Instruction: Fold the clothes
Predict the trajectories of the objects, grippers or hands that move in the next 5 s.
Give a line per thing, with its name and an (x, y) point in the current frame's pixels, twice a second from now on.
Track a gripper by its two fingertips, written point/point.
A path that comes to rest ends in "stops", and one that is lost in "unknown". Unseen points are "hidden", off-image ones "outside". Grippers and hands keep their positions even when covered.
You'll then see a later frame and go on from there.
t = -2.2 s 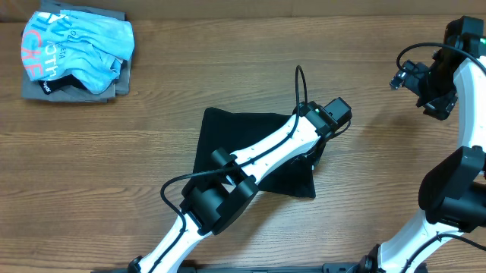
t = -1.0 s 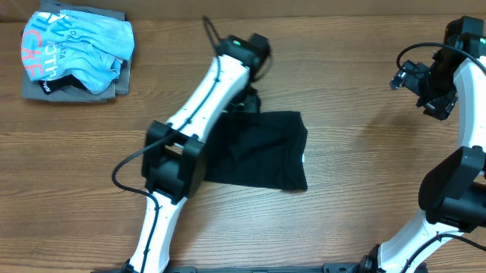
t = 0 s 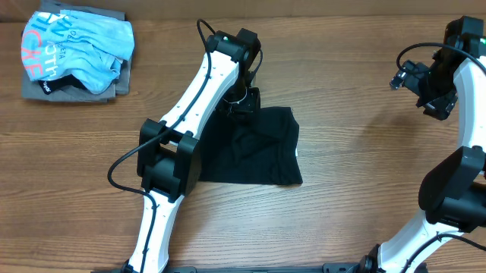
black garment: (239, 143) (239, 143) (239, 143) (239, 143) (239, 143) (239, 143) (239, 143) (239, 143) (239, 143) (239, 143) (223, 144)
robot's left gripper: (237, 120)/(241, 120) (237, 120)/(243, 120) (234, 111)/(239, 112) (233, 112)/(239, 113) (209, 110)/(233, 113) (194, 112)/(224, 108) (205, 130)/(231, 126) (209, 122)/(232, 119) (212, 122)/(225, 120) (216, 127)/(216, 127) (176, 113)/(176, 113)

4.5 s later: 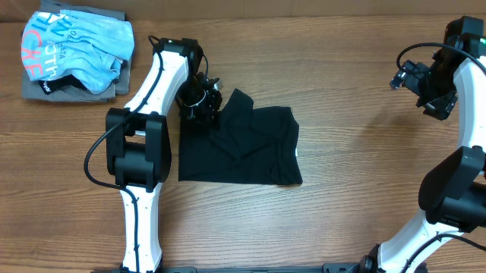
black garment: (239, 143) (223, 144) (207, 145) (195, 146) (197, 146) (199, 146) (202, 146) (206, 147) (210, 147) stops
robot's left gripper: (216, 127)/(216, 127) (176, 113)/(176, 113) (112, 125)/(112, 125) (64, 140)/(65, 140) (59, 136)/(60, 136) (110, 114)/(110, 114) (127, 132)/(127, 132) (146, 145)/(146, 145) (169, 144)/(169, 144) (172, 151)/(177, 150) (184, 151)/(186, 151)

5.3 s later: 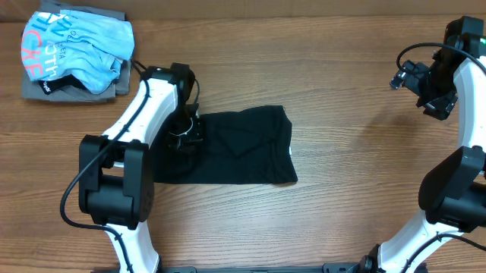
robot's left gripper: (192, 154)/(194, 154) (179, 154)/(202, 152) (186, 130)/(203, 128) (183, 133)/(198, 132) (188, 132)/(189, 132) (187, 124)/(187, 124) (190, 129)/(190, 129) (190, 133)/(196, 133) (190, 129)/(209, 128) (186, 115)/(220, 112) (165, 90)/(205, 89)
robot's right gripper: (392, 90)/(424, 111) (392, 90)/(424, 111) (392, 90)/(424, 111) (392, 90)/(424, 111) (392, 90)/(424, 111) (392, 90)/(424, 111) (392, 90)/(424, 111) (392, 90)/(424, 111) (392, 90)/(424, 111) (395, 76)/(427, 97) (371, 74)/(396, 99)

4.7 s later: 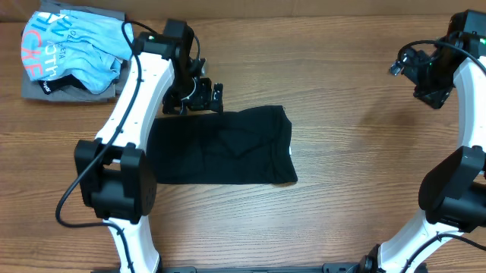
black garment: (214, 147) (214, 147) (214, 147) (214, 147) (214, 147) (212, 148) (231, 148) (244, 148) (241, 147) (239, 147) (237, 146)
robot's left gripper: (185, 112)/(220, 109) (142, 91)/(187, 88) (131, 96)/(177, 91) (131, 95)/(176, 90) (131, 92)/(177, 87) (132, 92)/(177, 87) (132, 93)/(177, 88) (132, 93)/(177, 88) (131, 93)/(176, 88) (105, 101)/(149, 87) (97, 106)/(140, 90)
robot's right gripper: (389, 73)/(418, 97) (349, 87)/(379, 108) (290, 106)/(324, 111) (279, 125)/(309, 131) (269, 134)/(295, 142) (258, 143)/(272, 148) (273, 148)/(273, 149) (324, 144)/(324, 144) (293, 129)/(293, 129) (256, 134)/(256, 134) (234, 136)/(235, 136)

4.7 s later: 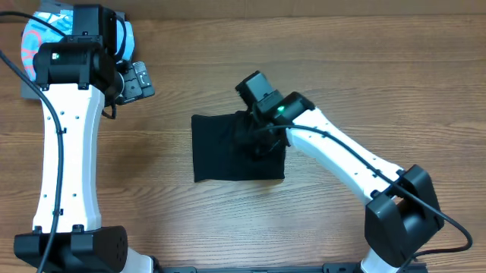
black garment: (238, 146) (236, 145) (233, 144) (232, 143) (232, 143) (232, 143) (232, 143) (222, 144) (212, 146) stops
robot's right gripper: (241, 136)/(242, 136) (233, 135)/(234, 135) (198, 139)/(221, 141) (219, 121)/(246, 123) (213, 133)/(238, 133) (214, 147)/(234, 147) (216, 149)/(218, 149) (199, 147)/(200, 147) (182, 150)/(185, 150) (174, 157)/(194, 155) (196, 120)/(223, 120)

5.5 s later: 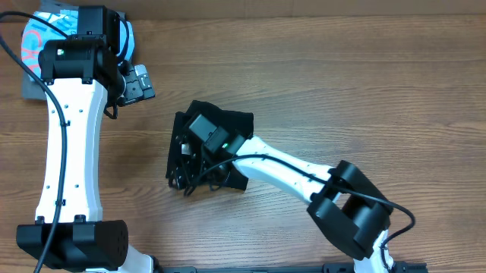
robot's left gripper: (96, 108)/(139, 93) (96, 108)/(139, 93) (96, 108)/(139, 93) (95, 109)/(139, 94) (95, 109)/(139, 94) (95, 109)/(139, 94) (95, 108)/(139, 94) (95, 108)/(139, 93) (95, 108)/(139, 93) (125, 103)/(164, 90) (174, 123)/(206, 114)
robot's right gripper: (172, 187)/(195, 183) (167, 189)/(188, 185) (171, 184)/(173, 183) (156, 189)/(171, 183) (184, 150)/(211, 147) (260, 120)/(290, 127) (238, 146)/(262, 152) (219, 154)/(245, 158) (231, 157)/(238, 159) (256, 127)/(273, 137) (299, 113)/(315, 133)

